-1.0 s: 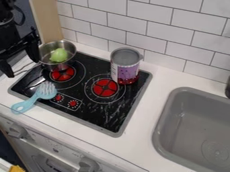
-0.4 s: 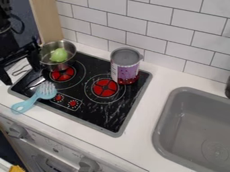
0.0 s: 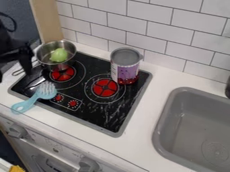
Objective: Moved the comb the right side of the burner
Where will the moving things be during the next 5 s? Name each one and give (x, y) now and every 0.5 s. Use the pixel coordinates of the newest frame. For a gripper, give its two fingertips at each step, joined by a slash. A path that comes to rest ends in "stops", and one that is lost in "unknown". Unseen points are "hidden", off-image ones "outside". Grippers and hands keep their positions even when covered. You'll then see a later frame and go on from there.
light blue brush: (36, 97) (36, 97) (36, 97) (36, 97) (39, 98) (45, 96) (50, 88) (71, 91) (95, 109) (106, 113) (109, 115)
black robot gripper: (0, 83)/(29, 75) (6, 88)/(30, 99) (16, 95)/(37, 109) (24, 96)/(41, 108) (32, 97)/(43, 106) (35, 98)/(44, 105) (40, 91)/(51, 97) (61, 95)/(73, 101) (86, 111)/(100, 117) (97, 114)/(112, 121) (97, 108)/(118, 116)

